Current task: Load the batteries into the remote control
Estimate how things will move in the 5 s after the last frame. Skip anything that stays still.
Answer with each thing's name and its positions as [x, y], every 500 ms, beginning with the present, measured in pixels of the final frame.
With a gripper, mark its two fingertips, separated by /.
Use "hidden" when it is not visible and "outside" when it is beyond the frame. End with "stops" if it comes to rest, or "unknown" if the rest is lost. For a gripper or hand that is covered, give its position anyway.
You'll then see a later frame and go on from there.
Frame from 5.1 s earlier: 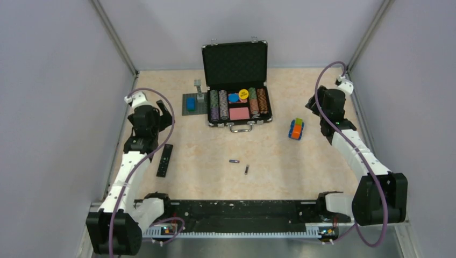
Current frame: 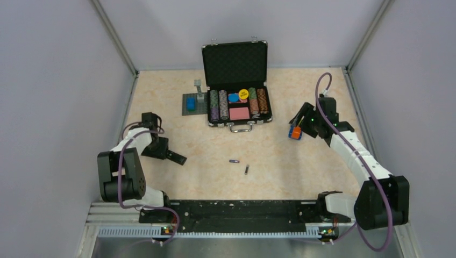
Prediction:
black remote control: [172, 155] [178, 152] [184, 149] [186, 148] [186, 148] [186, 148] [186, 148] [193, 140] [197, 136] [196, 133] [190, 127]
left gripper: [165, 159]/[169, 140] [171, 154]/[176, 140] [178, 150]/[185, 140] [175, 148]/[189, 133] [176, 150]/[190, 135] [178, 152]/[190, 139] [181, 149]/[189, 141] [187, 143]/[194, 134] [191, 140]/[198, 132] [191, 138]/[198, 129] [185, 134]/[192, 123]
right gripper: [291, 123]/[302, 130] [265, 126]/[276, 133] [235, 130]/[247, 135] [223, 134]/[233, 138] [225, 134]/[233, 139] [226, 135]/[234, 140] [224, 137]/[232, 141] [212, 142]/[223, 144] [201, 144]/[210, 150] [203, 141]/[209, 147] [198, 132]/[203, 142]

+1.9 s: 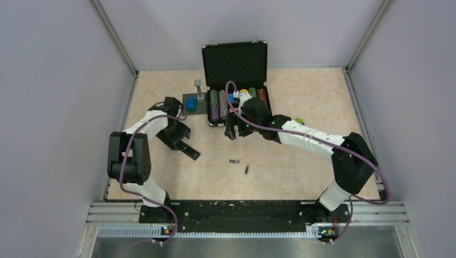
black remote control: [186, 148] [186, 148] [185, 149] [192, 141] [197, 136] [197, 133] [191, 128] [191, 122] [191, 124] [191, 122] [191, 119]
left gripper: [175, 150]/[190, 135] [177, 152]/[190, 139] [179, 150]/[189, 142] [186, 143]/[193, 135] [191, 140]/[198, 132] [192, 138]/[199, 130] [186, 134]/[193, 124] [185, 128]/[194, 118] [186, 130]/[194, 121] [187, 126]/[194, 119] [187, 123]/[194, 116]
right gripper: [225, 134]/[233, 139] [227, 135]/[234, 140] [226, 136]/[234, 141] [214, 141]/[225, 143] [201, 144]/[210, 150] [203, 142]/[210, 148] [199, 134]/[204, 143] [201, 128]/[199, 145] [210, 125]/[195, 150] [217, 122]/[195, 148] [217, 119]/[197, 144]

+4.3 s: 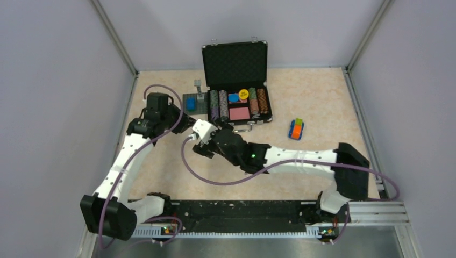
black remote control: [191, 123] [191, 120] [191, 117] [192, 114] [192, 111] [192, 108] [192, 105] [192, 102] [193, 99] [193, 95] [194, 95]
left gripper: [187, 128]/[195, 120] [187, 124]/[194, 117] [187, 121]/[194, 114] [187, 118]/[194, 111] [187, 115]/[193, 107] [187, 111]/[193, 104] [188, 108]/[193, 101] [188, 105]/[192, 97] [188, 102]/[192, 94] [188, 98]/[192, 91] [189, 97]/[193, 90]
right gripper: [217, 123]/[194, 150] [217, 120]/[196, 145] [217, 118]/[199, 141] [217, 116]/[202, 137] [217, 114]/[204, 133] [217, 112]/[207, 129] [216, 109]/[209, 124] [216, 107]/[212, 120] [216, 105]/[214, 116] [216, 103]/[217, 112] [214, 101]/[217, 108]

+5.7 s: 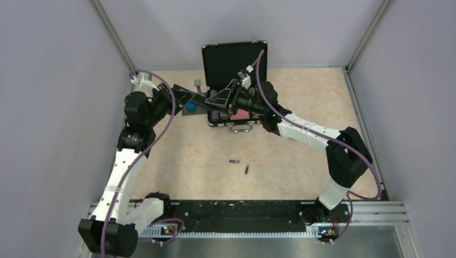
black remote control: [195, 98] [195, 103] [195, 104] [192, 112] [192, 121] [202, 126] [206, 127] [199, 126] [193, 126] [190, 127] [199, 128]
black battery cover: [207, 103] [206, 107] [206, 108] [204, 102] [239, 130] [260, 149] [265, 158] hidden hidden hidden hidden
small dark battery: [247, 170] [247, 170] [247, 170] [247, 170] [247, 170] [247, 170] [247, 170] [247, 170] [247, 170] [247, 169] [241, 147]
left gripper: [190, 100]/[194, 94] [190, 104]/[193, 97] [189, 105]/[192, 98] [188, 115]/[192, 107] [188, 123]/[193, 117] [198, 128]/[204, 121] [203, 129]/[209, 123] [195, 128]/[201, 122] [190, 129]/[195, 122] [186, 130]/[192, 123] [194, 130]/[201, 124]
right gripper: [205, 101]/[209, 108] [207, 107]/[209, 112] [207, 107]/[210, 112] [209, 100]/[211, 105] [241, 127]/[243, 133] [260, 146]/[264, 152] [269, 153]/[278, 162] [250, 163]/[258, 166] [243, 168]/[251, 168] [244, 168]/[250, 168] [238, 147]/[243, 148]

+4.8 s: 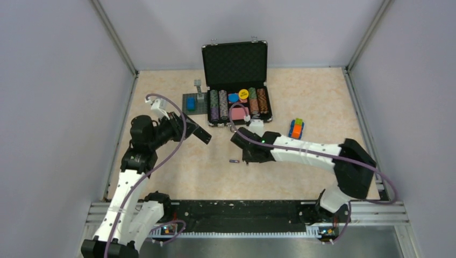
black remote control: [195, 128] [206, 127] [208, 123] [207, 119] [207, 120] [207, 121] [206, 120] [206, 119] [206, 118] [206, 118] [202, 116]
small dark battery: [247, 160] [228, 120] [218, 117] [211, 123] [210, 124] [211, 125] [211, 125] stops
left gripper: [191, 131]/[197, 125] [202, 128]/[208, 122] [203, 124]/[211, 118] [203, 120]/[210, 114] [203, 121]/[210, 115] [203, 122]/[210, 116] [202, 120]/[209, 114] [202, 119]/[209, 113] [201, 119]/[208, 112] [201, 118]/[208, 112] [197, 117]/[204, 110]
right gripper: [244, 160]/[249, 161] [226, 118]/[229, 122] [216, 115]/[218, 119] [209, 122]/[212, 125] [208, 123]/[210, 127] [209, 124]/[212, 128] [210, 124]/[212, 128] [211, 125]/[214, 129] [211, 130]/[226, 140] [212, 133]/[232, 146] [213, 115]/[229, 127]

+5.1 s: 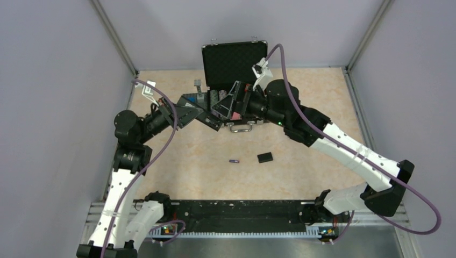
black remote control: [201, 115] [195, 103] [195, 103] [196, 103] [196, 103] [195, 102] [195, 101] [193, 113] [182, 133] [177, 133] [172, 133]
small dark battery: [209, 120] hidden hidden hidden hidden hidden hidden [202, 119] [190, 138] [184, 139] [180, 138]
left gripper: [196, 117]/[202, 110] [192, 108]/[197, 101] [192, 108]/[197, 100] [192, 108]/[197, 101] [192, 107]/[197, 100] [192, 105]/[197, 98] [191, 105]/[196, 98] [188, 116]/[194, 108] [178, 135]/[184, 129] [172, 136]/[178, 129] [168, 135]/[173, 129]
right gripper: [212, 108]/[227, 119] [202, 110]/[224, 119] [199, 109]/[220, 117] [199, 110]/[220, 118] [199, 110]/[221, 118] [200, 109]/[223, 118] [204, 106]/[228, 115] [225, 109]/[244, 118] [230, 158]/[239, 158] [231, 152]/[242, 156] [232, 150]/[244, 157]

